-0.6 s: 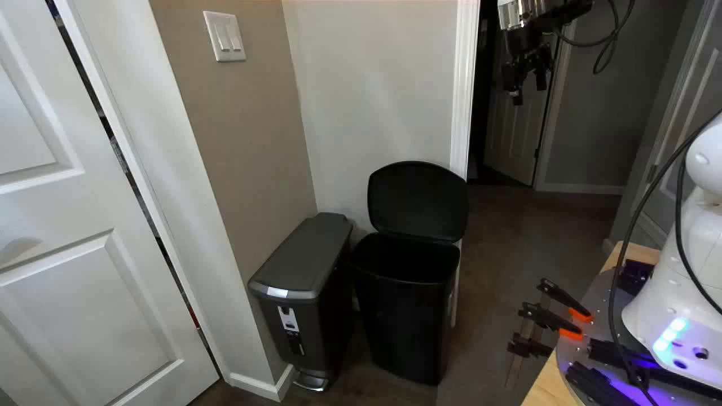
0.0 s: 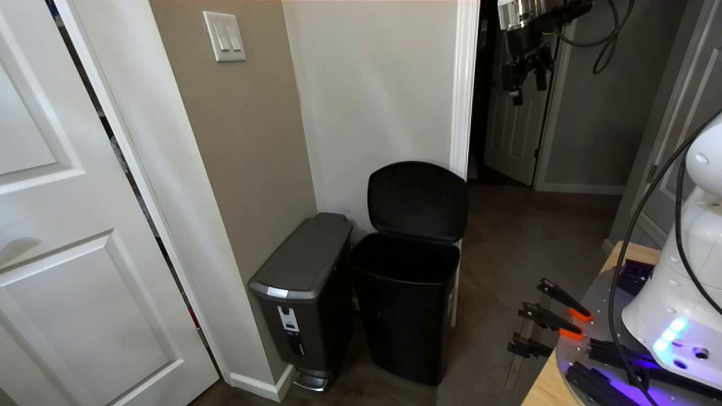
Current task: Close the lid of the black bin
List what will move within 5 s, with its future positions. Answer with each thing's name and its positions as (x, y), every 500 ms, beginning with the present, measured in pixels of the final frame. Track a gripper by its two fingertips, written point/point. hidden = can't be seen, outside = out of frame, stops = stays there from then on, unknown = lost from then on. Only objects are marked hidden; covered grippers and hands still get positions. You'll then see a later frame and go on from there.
robot gripper: (518, 104)/(541, 89) (496, 98)/(520, 86) (474, 92)/(499, 83) (467, 101)/(491, 91) (460, 111)/(483, 99) (456, 115)/(478, 103) (439, 133)/(458, 122) (424, 143)/(445, 133) (414, 150)/(434, 139) (405, 156)/(425, 146) (396, 163)/(415, 152)

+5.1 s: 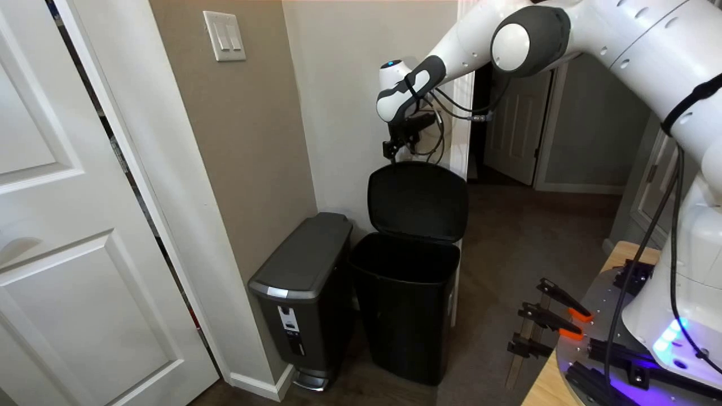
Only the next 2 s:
black bin lid: (417, 202) (417, 202) (417, 202) (412, 210) (406, 222)
robot gripper: (394, 165)/(413, 153) (392, 170)/(411, 159) (390, 176)/(410, 165) (376, 173)/(398, 170) (361, 175)/(386, 178)

